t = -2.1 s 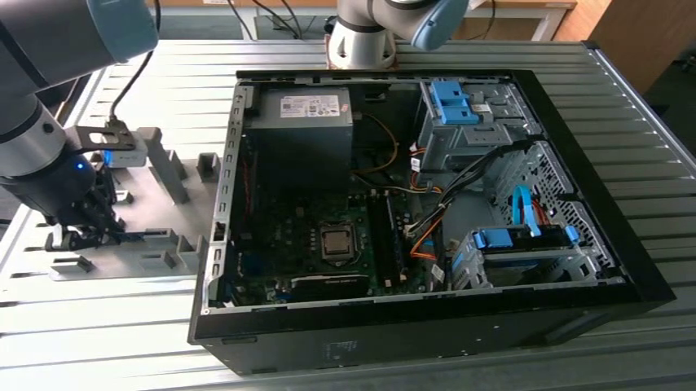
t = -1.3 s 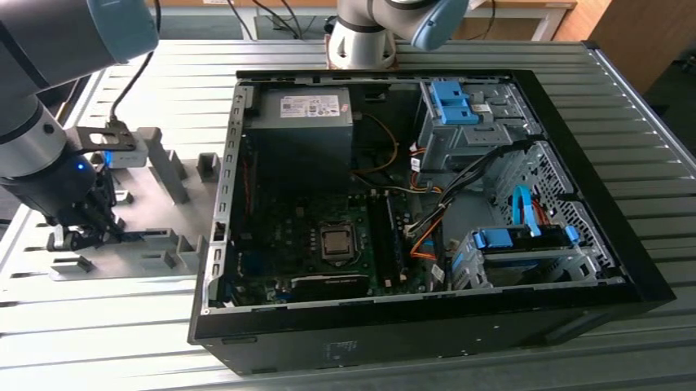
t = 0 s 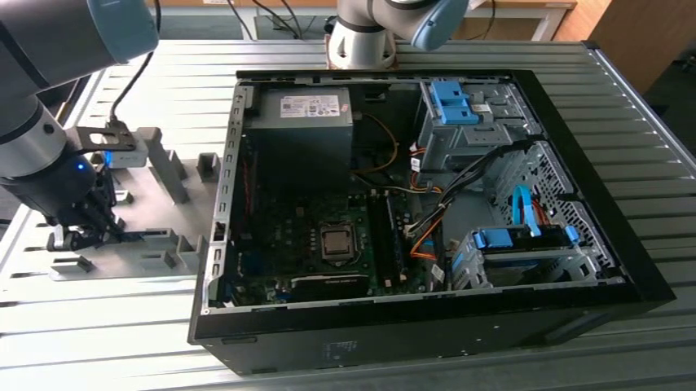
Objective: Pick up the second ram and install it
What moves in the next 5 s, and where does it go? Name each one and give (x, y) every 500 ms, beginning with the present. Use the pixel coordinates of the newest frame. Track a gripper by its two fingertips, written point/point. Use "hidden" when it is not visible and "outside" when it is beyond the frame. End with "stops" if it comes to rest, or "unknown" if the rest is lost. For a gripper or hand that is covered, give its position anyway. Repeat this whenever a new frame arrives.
RAM stick: (120, 238) (119, 238) (118, 236) (115, 233) (113, 230) (110, 226) (107, 224) stops
gripper: (111, 235)/(110, 238) (111, 235)/(110, 238) (110, 234)/(109, 236) (107, 231)/(106, 234) (104, 228)/(103, 230) (101, 224)/(100, 227) (98, 221)/(97, 223) stops

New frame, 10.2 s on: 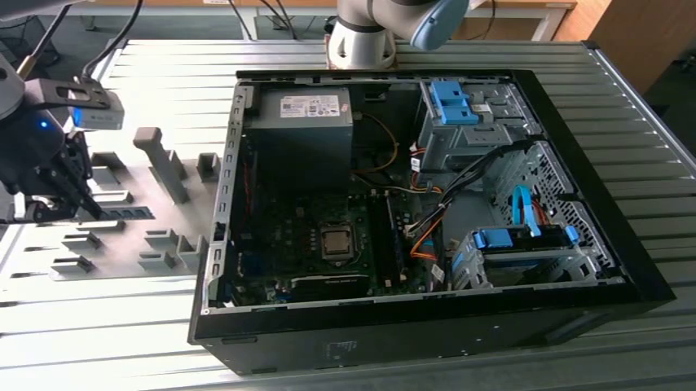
RAM stick: (98, 214) (97, 212) (96, 211) (94, 209) (94, 209) (93, 208) (92, 207) (91, 206) stops
gripper: (89, 212)/(88, 215) (88, 211)/(87, 214) (87, 210)/(86, 212) (86, 209)/(85, 211) (85, 208)/(84, 210) (85, 207)/(83, 210) (84, 206)/(83, 209) (83, 205)/(82, 208) (82, 205)/(81, 207) stops

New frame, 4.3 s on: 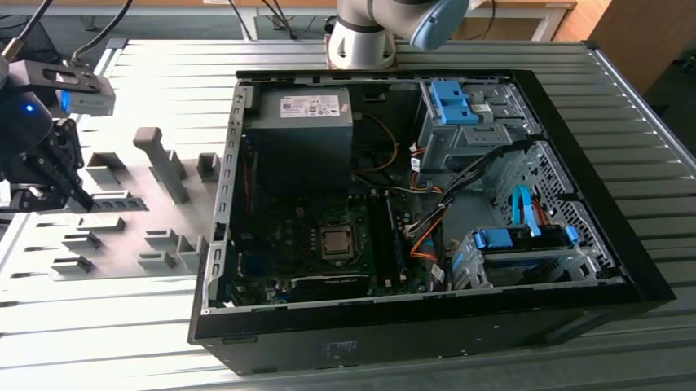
RAM stick: (90, 205) (88, 203) (86, 201) (85, 199) (83, 198) (82, 196) (80, 194) (79, 192) stops
gripper: (82, 204)/(80, 207) (80, 202)/(79, 204) (78, 200)/(77, 203) (76, 198)/(75, 201) (75, 196)/(73, 199) (72, 193)/(71, 196) (71, 192)/(70, 195) (69, 191)/(68, 193) stops

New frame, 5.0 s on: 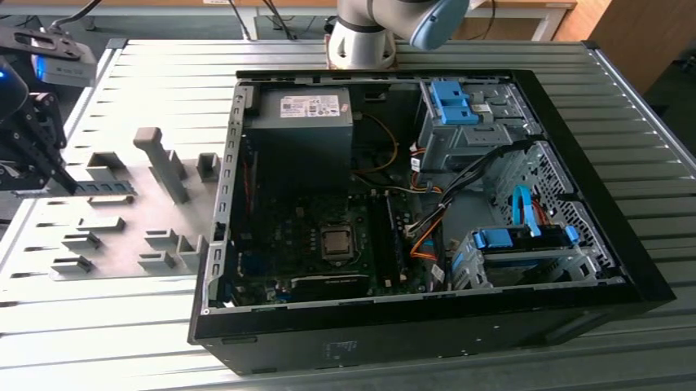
RAM stick: (76, 189) (74, 187) (71, 183) (65, 178) (60, 172) (54, 166) (46, 157) (40, 150) (33, 142) (26, 134) (18, 125)
gripper: (66, 187)/(65, 190) (65, 186)/(64, 188) (62, 182)/(60, 185) (56, 176)/(55, 179) (51, 170)/(49, 173) (44, 163)/(43, 166) (38, 157)/(37, 159) (31, 149)/(29, 152) (23, 141)/(22, 144) (16, 133)/(14, 136) (8, 124)/(6, 127)

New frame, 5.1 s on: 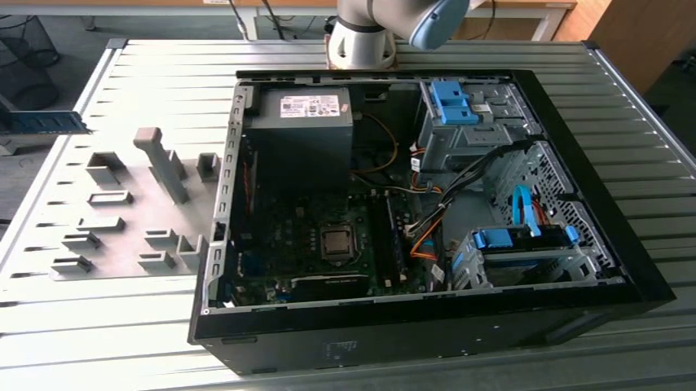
RAM stick: (16, 123) (19, 122) (21, 122) (23, 122) (26, 122) (29, 122) (33, 122) (38, 122) (42, 122) (47, 122) (51, 122)
gripper: (7, 122)/(5, 125) (6, 122)/(4, 125) (9, 122)/(7, 125) (13, 122)/(11, 124) (16, 122)/(14, 124) (19, 122)/(17, 124) (23, 122)/(21, 124) (27, 122)/(25, 124) (32, 122)/(30, 124) (37, 121)/(35, 124) (42, 121)/(40, 124)

